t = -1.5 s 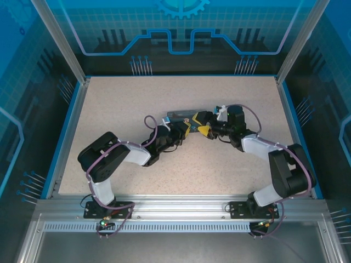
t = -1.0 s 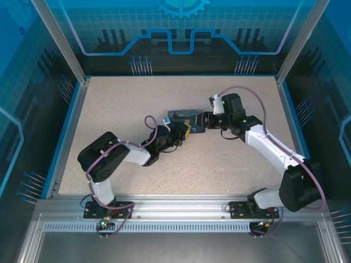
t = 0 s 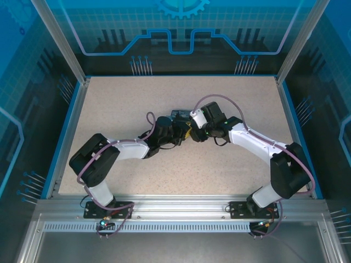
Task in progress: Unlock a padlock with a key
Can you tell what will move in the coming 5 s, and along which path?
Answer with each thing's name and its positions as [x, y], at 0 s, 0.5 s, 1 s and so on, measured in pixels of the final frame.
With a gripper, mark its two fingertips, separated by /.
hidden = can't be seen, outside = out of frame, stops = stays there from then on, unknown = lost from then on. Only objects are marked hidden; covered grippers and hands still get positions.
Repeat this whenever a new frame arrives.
Starry Night tin box: [188, 122] [188, 122] [188, 122] [188, 122] [188, 123] [186, 121] [182, 116] stops
small blue padlock: [188, 127] [188, 127] [188, 127] [188, 128] [187, 133] [186, 135] [184, 131] stops
robot's left gripper: [190, 126]/[190, 125] [190, 126]/[191, 124] [190, 125]/[190, 124] [190, 125]/[190, 124] [189, 130]/[189, 128] [186, 138]/[187, 135] [178, 141]/[190, 132] [164, 133]/[178, 125] [156, 129]/[170, 120] stops
robot's right gripper: [193, 133]/[198, 130] [194, 133]/[198, 130] [194, 131]/[195, 130] [191, 133]/[197, 129] [191, 131]/[201, 129] [188, 130]/[197, 132] [183, 116]/[192, 119] [185, 113]/[195, 116] [190, 119]/[200, 122] [187, 133]/[195, 133] [183, 130]/[191, 129]

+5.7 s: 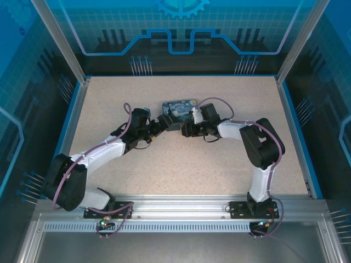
small blue padlock: [184, 130] [184, 130] [184, 130] [186, 130] [186, 130] [187, 130] [187, 130] [188, 129] [188, 129] [190, 129] [191, 128]
robot's left gripper: [156, 129]/[169, 119] [157, 130]/[169, 120] [157, 128]/[170, 118] [153, 120]/[168, 111] [151, 114]/[169, 110] [152, 118]/[170, 115] [153, 119]/[171, 115] [154, 119]/[171, 114] [158, 122]/[174, 117] stops
robot's right gripper: [182, 131]/[187, 131] [183, 132]/[187, 132] [185, 132]/[186, 132] [187, 133]/[188, 133] [188, 133]/[189, 133] [188, 133]/[188, 133] [187, 131]/[188, 131] [187, 130]/[188, 130] [188, 130]/[188, 130] [190, 129]/[190, 129] [192, 127]/[192, 127]

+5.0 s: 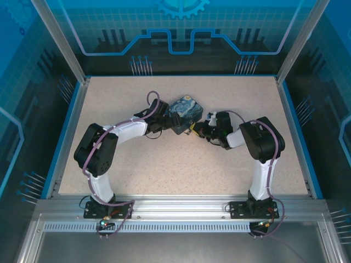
Starry Night tin box: [185, 115] [185, 115] [185, 115] [186, 114] [187, 114] [188, 113] [190, 112] [192, 112] [194, 114] [195, 115] [197, 116]
small blue padlock: [191, 128] [194, 127] [194, 126] [194, 126] [196, 124] [198, 123] [202, 121] [205, 122] [206, 125] [206, 126] [208, 127]
small silver key: [187, 133] [190, 131] [191, 131] [192, 131] [193, 129] [195, 127] [198, 126] [201, 127] [202, 128] [203, 130] [205, 131]
robot's left gripper: [160, 123]/[176, 119] [161, 124]/[176, 119] [161, 124]/[176, 119] [161, 124]/[176, 119] [161, 124]/[176, 119] [162, 124]/[177, 120] [163, 123]/[177, 119] [158, 131]/[172, 127] [157, 130]/[172, 126] [171, 114]/[187, 111] [170, 120]/[186, 119]
robot's right gripper: [192, 127]/[192, 127] [194, 126]/[194, 127] [195, 126]/[195, 127] [195, 126]/[195, 126] [195, 121]/[195, 122] [198, 123]/[198, 123] [200, 122]/[200, 122] [206, 123]/[206, 123] [206, 124]/[206, 124] [206, 125]/[206, 126] [208, 126]/[209, 126]

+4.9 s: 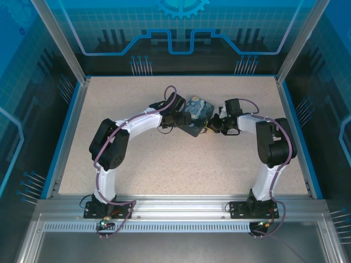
Starry Night tin box: [196, 116] [199, 115] [202, 114] [203, 115] [203, 116] [204, 115] [206, 113] [210, 114] [211, 115] [208, 112] [202, 115]
small blue padlock: [207, 127] [210, 125] [213, 123] [213, 125] [212, 126] [213, 126] [215, 124] [219, 122] [215, 127] [213, 125] [209, 127]
small silver key: [204, 131] [206, 130] [210, 129] [210, 130] [209, 132] [209, 132] [211, 130] [216, 126] [212, 133] [209, 129] [205, 132]
robot's left gripper: [170, 120]/[186, 119] [173, 119]/[189, 117] [175, 119]/[190, 117] [169, 118]/[185, 117] [168, 122]/[184, 121] [175, 115]/[192, 115] [178, 114]/[195, 115] [181, 113]/[198, 115] [180, 111]/[196, 113] [177, 109]/[194, 110] [173, 116]/[190, 118]
robot's right gripper: [208, 126]/[208, 127] [211, 122]/[212, 122] [216, 125]/[217, 125] [207, 121]/[207, 122] [217, 124]/[217, 124] [213, 125]/[213, 125] [215, 122]/[216, 123] [221, 121]/[221, 122] [219, 130]/[219, 130] [215, 122]/[215, 122] [219, 129]/[219, 129]

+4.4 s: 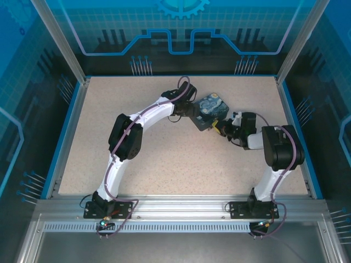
Starry Night tin box: [209, 112] [203, 115] [197, 118] [196, 119] [198, 120] [200, 120] [202, 119] [203, 118] [206, 116] stops
small blue padlock: [214, 124] [210, 126] [205, 128] [205, 129] [209, 130] [211, 130] [212, 129] [214, 127] [218, 123] [221, 119] [219, 123]
small silver key: [210, 129] [206, 131] [202, 134] [203, 135] [206, 135] [209, 135] [210, 134] [212, 133] [216, 129] [219, 125] [217, 128]
robot's left gripper: [177, 109]/[194, 110] [174, 115]/[190, 116] [172, 109]/[190, 111] [173, 106]/[191, 108] [175, 110]/[192, 117] [176, 111]/[192, 118] [177, 110]/[193, 118] [180, 110]/[195, 117] [184, 110]/[199, 116] [186, 108]/[201, 115] [183, 110]/[198, 117]
robot's right gripper: [214, 124]/[214, 124] [220, 127]/[220, 127] [203, 128]/[203, 128] [207, 134]/[207, 134] [209, 133]/[209, 133] [212, 131]/[212, 131] [213, 130]/[213, 130] [217, 129]/[217, 129] [221, 124]/[221, 124] [225, 118]/[225, 118] [219, 121]/[220, 121]

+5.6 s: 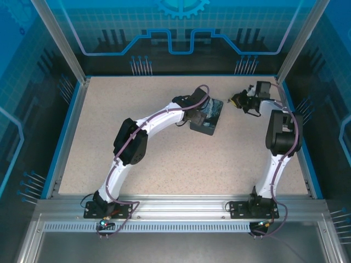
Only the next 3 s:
small blue padlock: [231, 101] [225, 108] [191, 143] [183, 157] stops
small silver key: [228, 102] [222, 112] [190, 150] [180, 163] stops
robot's left gripper: [184, 109]/[198, 117] [181, 108]/[197, 116] [155, 101]/[174, 105] [132, 113]/[152, 114] [112, 122]/[133, 121] [109, 128]/[128, 126] [111, 123]/[129, 121]
robot's right gripper: [231, 99]/[231, 99] [227, 109]/[227, 109] [190, 144]/[190, 144] [190, 140]/[204, 147] [234, 117]/[252, 122] [232, 129]/[251, 130] [230, 123]/[249, 122]

